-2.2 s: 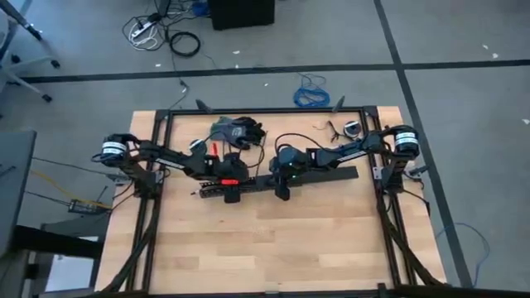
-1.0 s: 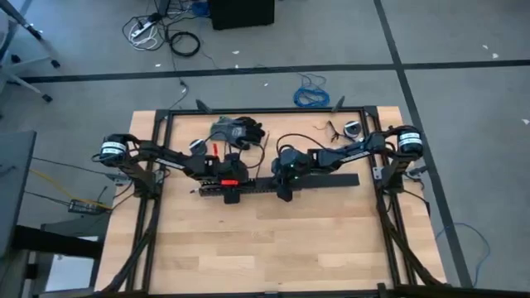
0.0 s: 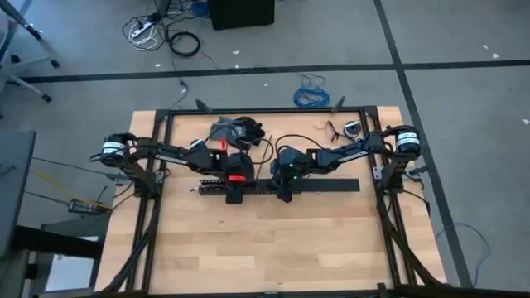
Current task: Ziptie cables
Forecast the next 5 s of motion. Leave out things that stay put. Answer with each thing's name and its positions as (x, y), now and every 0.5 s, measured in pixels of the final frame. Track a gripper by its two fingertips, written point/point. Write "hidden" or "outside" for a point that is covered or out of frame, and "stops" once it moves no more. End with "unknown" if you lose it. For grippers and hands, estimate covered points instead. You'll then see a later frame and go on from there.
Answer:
black zip tie: (263, 160) (262, 162) (262, 162) (257, 164) (252, 166) stops
left gripper: (236, 195)/(236, 180) (238, 199)/(238, 185) (243, 198)/(241, 185) stops

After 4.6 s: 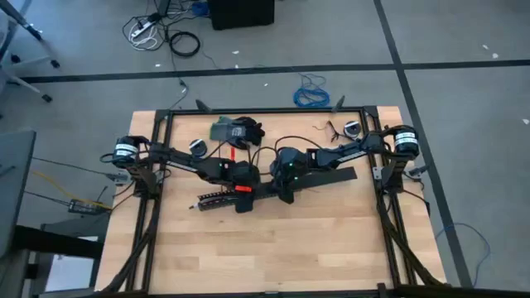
black duct cover: (301, 182) (301, 183) (301, 183) (300, 184) (298, 184) (297, 183) (292, 185) stops
black zip tie: (250, 166) (251, 166) (252, 166) (253, 166) (253, 166) (253, 167) (254, 167) (258, 164) stops

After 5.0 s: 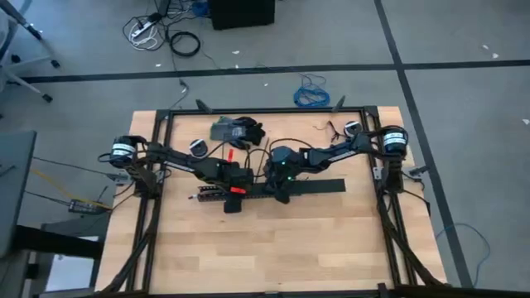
black duct cover: (289, 187) (285, 186) (281, 185) (280, 186) (280, 188) (280, 191) stops

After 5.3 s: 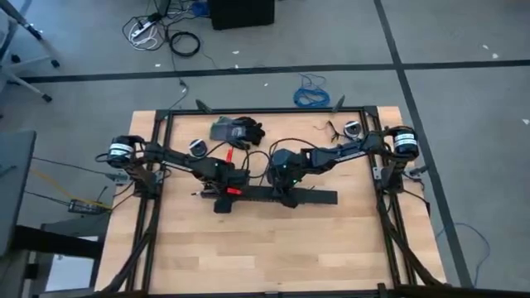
right gripper: (287, 201)/(284, 188) (282, 202)/(280, 189) (278, 202)/(277, 189) (278, 202)/(277, 189) (279, 202)/(277, 189) (280, 201)/(277, 189) (281, 201)/(278, 189) (279, 202)/(277, 189) stops

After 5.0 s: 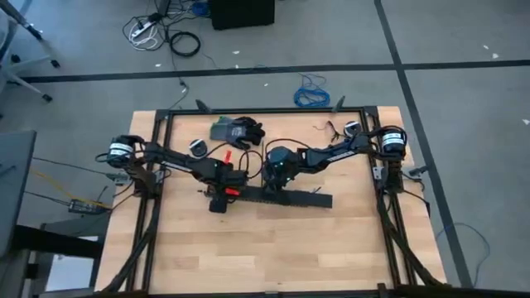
black duct cover: (276, 196) (274, 195) (270, 194) (267, 194) (267, 194) stops
left gripper: (223, 198)/(225, 185) (223, 198)/(226, 185) (222, 198)/(224, 185) (219, 198)/(222, 185) (217, 198)/(219, 185) (214, 198)/(217, 185) (212, 198)/(216, 184) stops
right gripper: (277, 200)/(273, 189) (279, 200)/(275, 188) (276, 200)/(273, 188) (271, 198)/(267, 187) (270, 197)/(266, 187) (270, 196)/(266, 187) (268, 196)/(264, 187) stops

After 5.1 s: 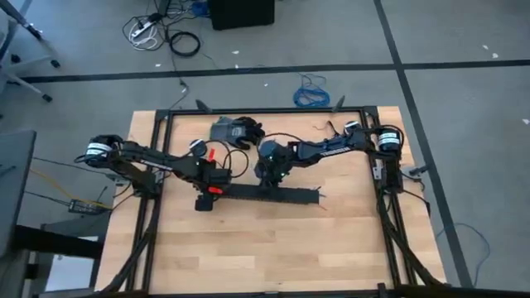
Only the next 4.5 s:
right gripper: (267, 195)/(263, 186) (262, 195)/(258, 187) (261, 195)/(256, 187) (261, 195)/(257, 187) (262, 195)/(258, 187) (263, 195)/(259, 187) (256, 195)/(253, 187) (253, 195)/(249, 187) (255, 193)/(251, 186) (256, 191)/(253, 185)

